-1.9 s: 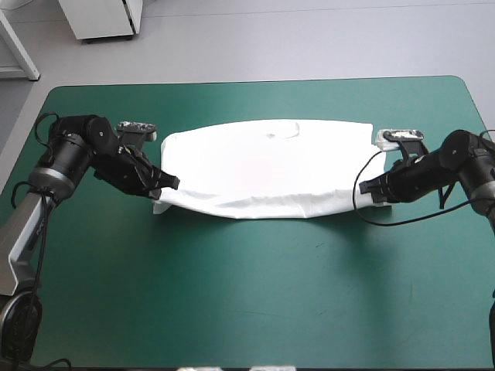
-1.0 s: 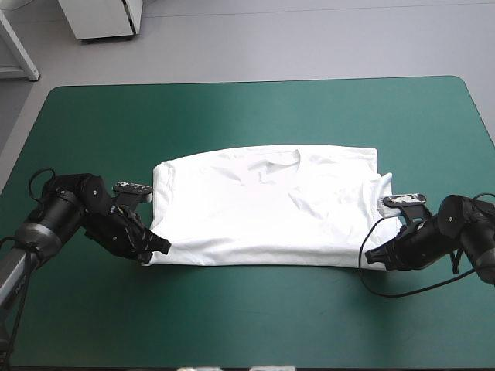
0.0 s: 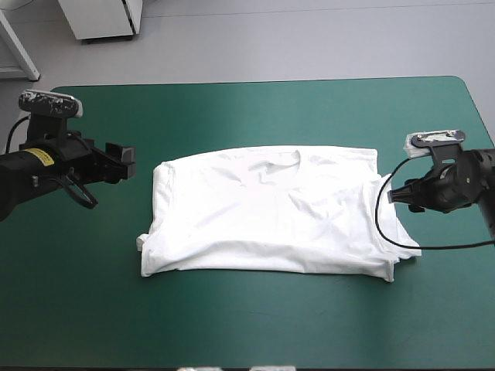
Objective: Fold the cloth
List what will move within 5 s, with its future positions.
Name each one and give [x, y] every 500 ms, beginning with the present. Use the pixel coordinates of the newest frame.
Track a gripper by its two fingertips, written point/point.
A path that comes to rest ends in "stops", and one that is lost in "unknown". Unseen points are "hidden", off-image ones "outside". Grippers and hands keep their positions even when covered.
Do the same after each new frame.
left gripper: [132, 151]/[131, 172] [140, 144]/[137, 164] [140, 145]/[138, 166] [141, 150]/[138, 169] [140, 152]/[139, 171] [140, 153]/[138, 173] [133, 160]/[130, 181] [118, 174]/[116, 197] [130, 204]/[126, 226] [148, 234]/[141, 256] [157, 247]/[153, 262]
right gripper: [407, 185]/[412, 209] [388, 189]/[392, 209] [382, 203]/[384, 218] [384, 214]/[386, 219] [374, 205]/[376, 209] [341, 194]/[342, 199] [333, 189]/[337, 194] [349, 180]/[358, 190] [381, 197]/[394, 215] [399, 219]/[410, 241] [404, 223]/[415, 248]

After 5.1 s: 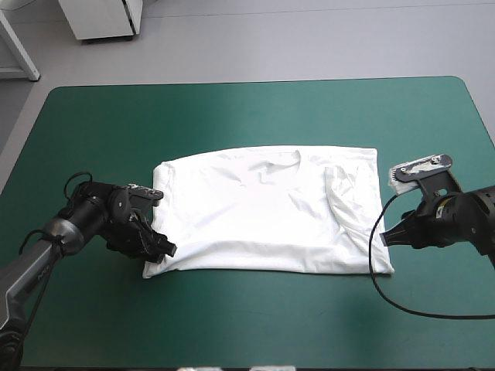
white cloth shirt: [269, 211] [269, 212] [269, 212] [269, 211] [268, 208] [267, 198] [260, 180] stops
left gripper: [159, 249]/[155, 262] [156, 268]/[153, 272] [156, 268]/[153, 272] [155, 264]/[152, 268] [151, 248]/[148, 252] [146, 223]/[143, 227] [154, 182]/[152, 186] [175, 179]/[172, 182] [203, 167]/[200, 170] [230, 155]/[227, 159] [248, 164]/[245, 167]
right gripper: [404, 223]/[415, 247] [393, 227]/[404, 249] [376, 247]/[384, 262] [369, 259]/[374, 267] [377, 251]/[380, 256] [387, 218]/[389, 222] [371, 168]/[374, 172] [360, 155]/[365, 161] [390, 144]/[395, 158] [420, 133]/[424, 156] [408, 141]/[412, 163]

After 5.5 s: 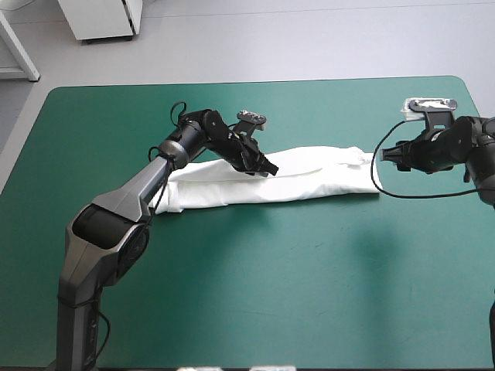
white cloth shirt: [261, 179] [261, 179] [261, 179] [261, 179] [258, 178] [257, 175] [256, 171] [251, 167] [238, 169] [220, 175] [213, 178]
left gripper: [265, 172]/[262, 175] [271, 184]/[268, 187] [271, 185]/[268, 188] [271, 185]/[268, 188] [271, 185]/[267, 188] [269, 184]/[265, 187] [264, 184]/[261, 188] [237, 161]/[234, 164] [194, 133]/[191, 136] [148, 110]/[144, 114] [124, 108]/[121, 112]
right gripper: [398, 148]/[401, 170] [383, 151]/[386, 172] [367, 154]/[370, 171] [356, 158]/[358, 170] [347, 164]/[348, 170] [344, 152]/[345, 158] [343, 137]/[345, 143] [330, 124]/[332, 129] [289, 128]/[291, 134] [236, 144]/[238, 149] [221, 148]/[225, 154]

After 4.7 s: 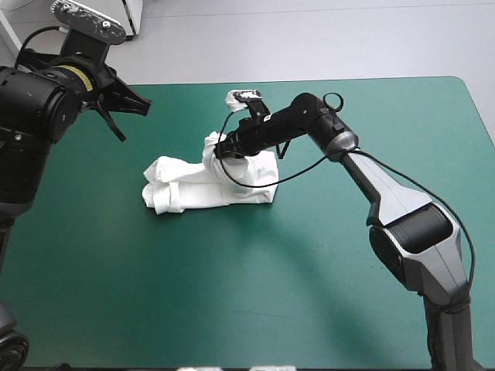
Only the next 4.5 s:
white cloth shirt: [214, 177] [212, 179] [211, 181] [210, 181] [210, 181] [212, 181] [216, 181] [220, 182] [305, 184] [387, 186]
left gripper: [131, 102]/[128, 106] [120, 111]/[117, 115] [109, 120]/[106, 124] [91, 126]/[89, 130] [112, 125]/[111, 129] [131, 123]/[130, 128] [131, 124]/[129, 129] [130, 125]/[128, 130] [133, 126]/[132, 130] [137, 126]/[135, 131]
right gripper: [217, 150]/[220, 155] [223, 147]/[228, 154] [229, 144]/[236, 153] [289, 136]/[298, 149] [287, 147]/[295, 161] [273, 160]/[279, 172] [272, 165]/[276, 174] [271, 171]/[274, 175] [358, 181]/[360, 186] [443, 191]/[445, 196]

